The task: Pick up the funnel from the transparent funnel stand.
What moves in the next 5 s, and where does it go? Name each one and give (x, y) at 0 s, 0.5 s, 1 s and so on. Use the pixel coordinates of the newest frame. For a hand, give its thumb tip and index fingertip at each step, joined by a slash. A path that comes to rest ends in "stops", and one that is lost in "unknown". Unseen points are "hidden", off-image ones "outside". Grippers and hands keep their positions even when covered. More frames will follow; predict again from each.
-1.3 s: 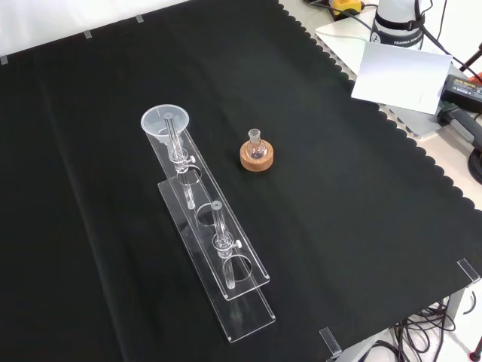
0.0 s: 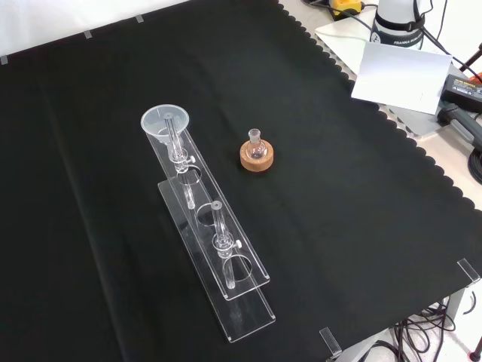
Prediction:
five-fingered robot hand: outside outside (206, 29)/(137, 9) (201, 58)/(130, 45) (198, 91)/(123, 85) (202, 105)/(124, 103) (200, 114)/(124, 114) (198, 123)/(123, 125) (197, 127)/(123, 132) (197, 131)/(123, 136) (197, 132)/(124, 138)

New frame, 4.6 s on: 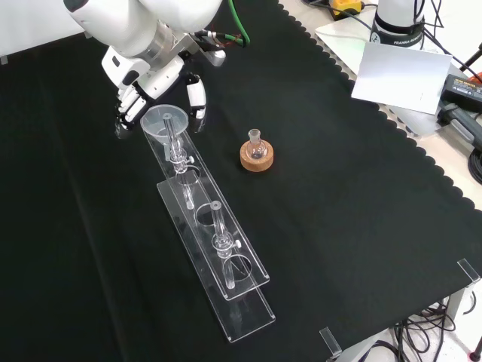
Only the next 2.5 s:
translucent plastic funnel: (165, 126) (165, 126) (171, 122) (175, 104) (172, 84) (189, 49)
five-fingered robot hand: (197, 131)/(123, 137) (197, 132)/(124, 138) (200, 130)/(141, 131) (205, 116)/(145, 111) (203, 100)/(139, 89) (220, 64)/(155, 50)

